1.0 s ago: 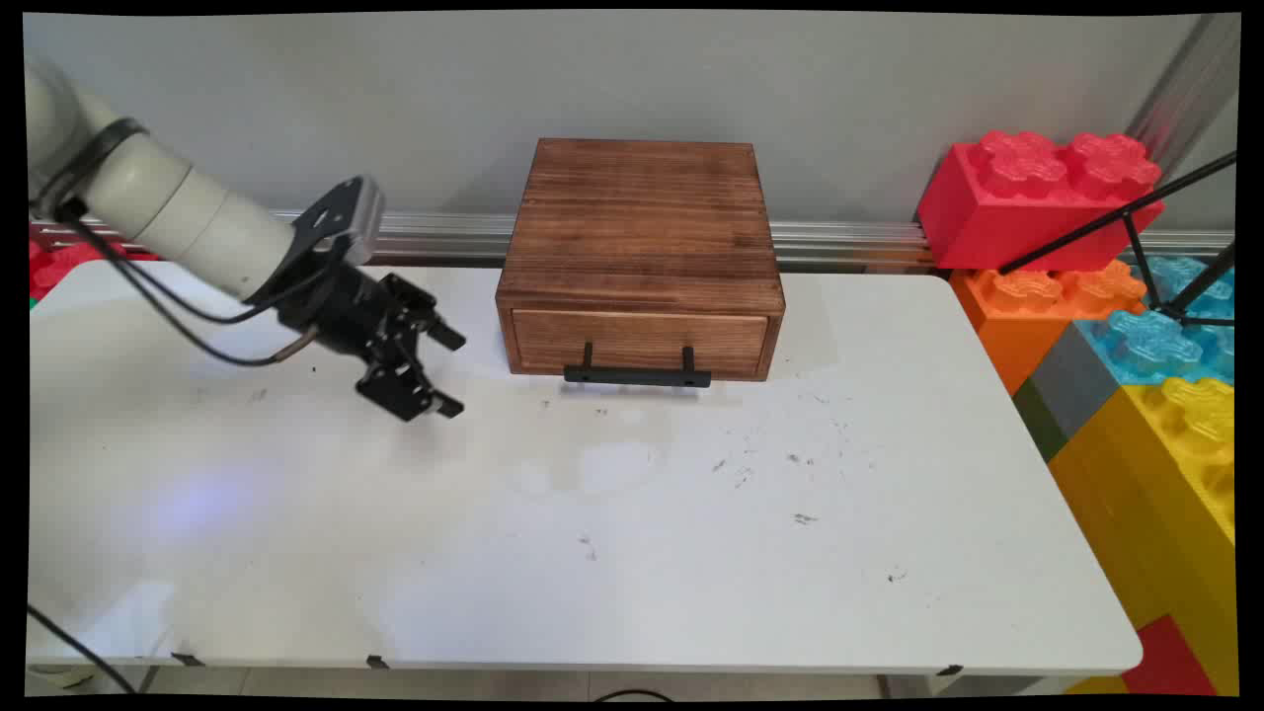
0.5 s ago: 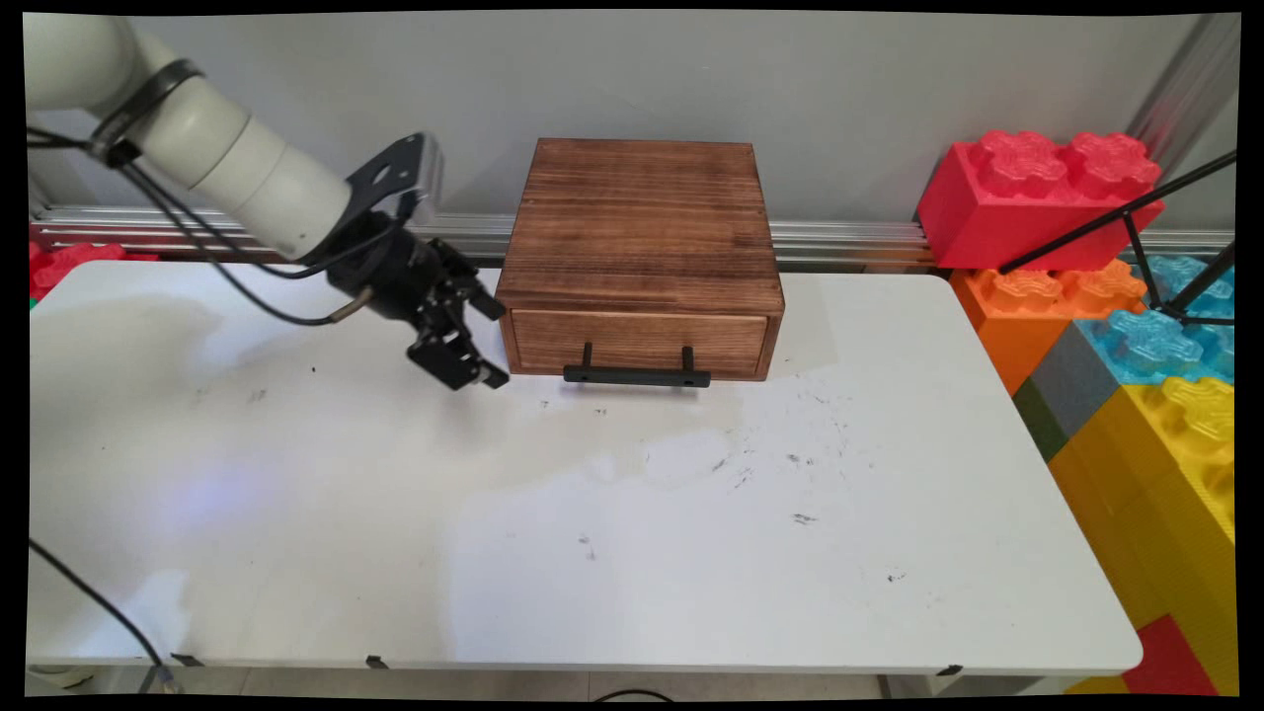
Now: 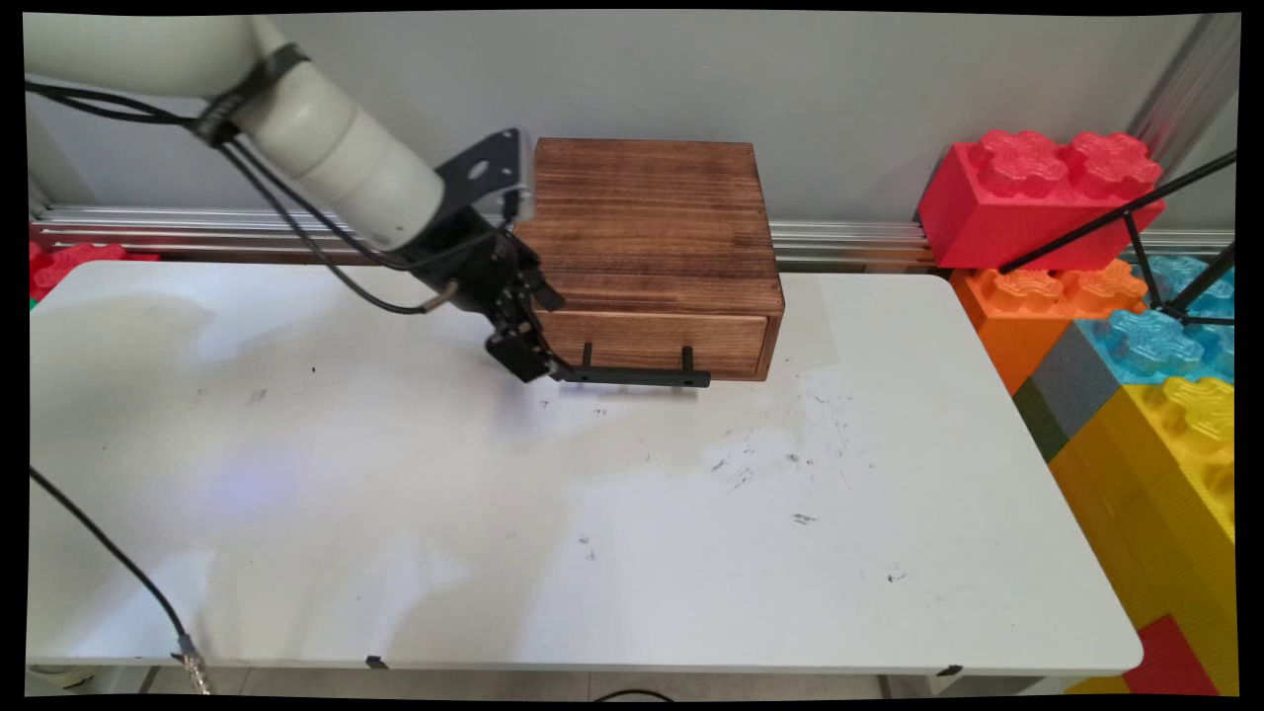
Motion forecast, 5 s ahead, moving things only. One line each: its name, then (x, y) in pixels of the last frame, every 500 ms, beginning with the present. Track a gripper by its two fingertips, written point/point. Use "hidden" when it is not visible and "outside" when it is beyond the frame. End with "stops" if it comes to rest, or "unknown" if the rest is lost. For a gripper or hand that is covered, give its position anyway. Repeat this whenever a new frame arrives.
wooden drawer with black handle: (642, 271) (642, 271) (642, 271) (642, 271) (642, 271) (642, 271) (642, 271) (642, 274) (642, 282) (640, 297) (640, 317)
black robot gripper: (561, 304)/(569, 373) (609, 315)/(619, 384) (628, 333)/(633, 402) (633, 347)/(636, 416) (636, 360)/(638, 429) (636, 367)/(638, 436) (636, 369)/(638, 440) (636, 377)/(638, 448) (636, 388)/(638, 459) (633, 406)/(635, 480) (632, 431)/(635, 509)

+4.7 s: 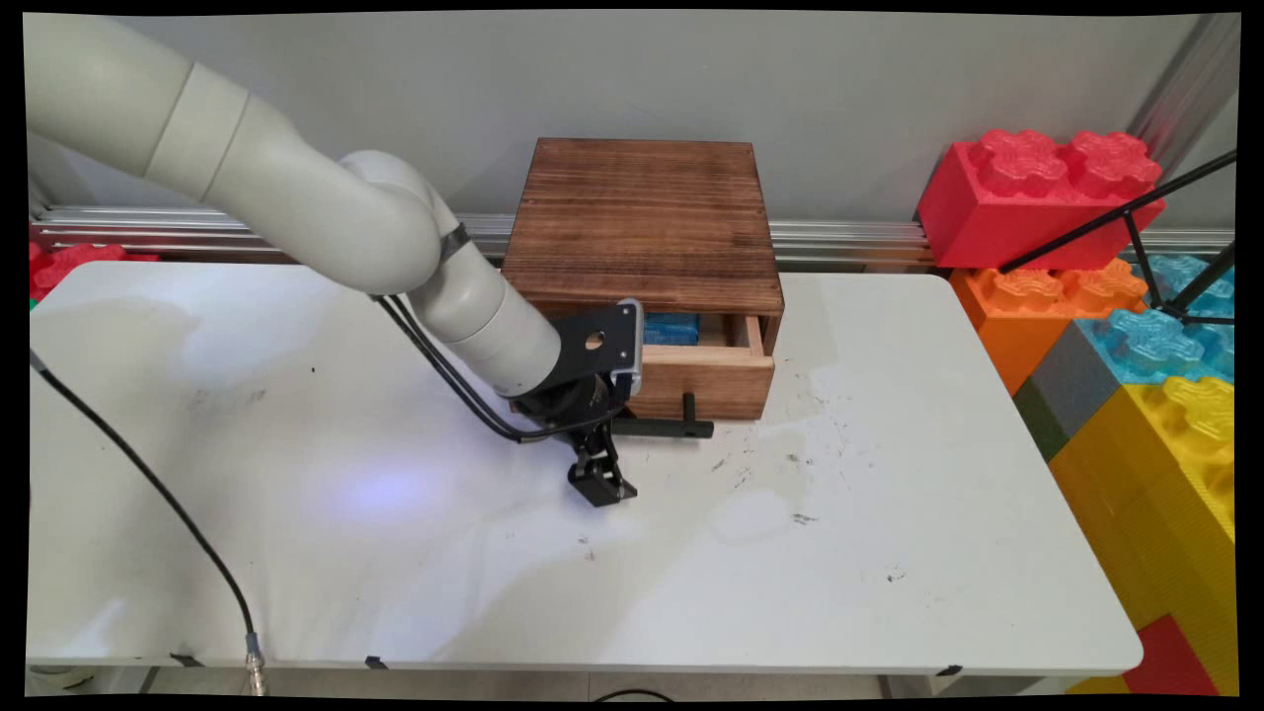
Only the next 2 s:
wooden drawer with black handle: (640, 306) (640, 326) (640, 350) (640, 373) (640, 397)
blue snack packet: (650, 324) (650, 342) (650, 364) (650, 387) (650, 409)
black robot gripper: (632, 417)/(634, 494) (632, 443)/(636, 521) (630, 474)/(634, 558) (628, 505)/(632, 595) (626, 533)/(628, 630)

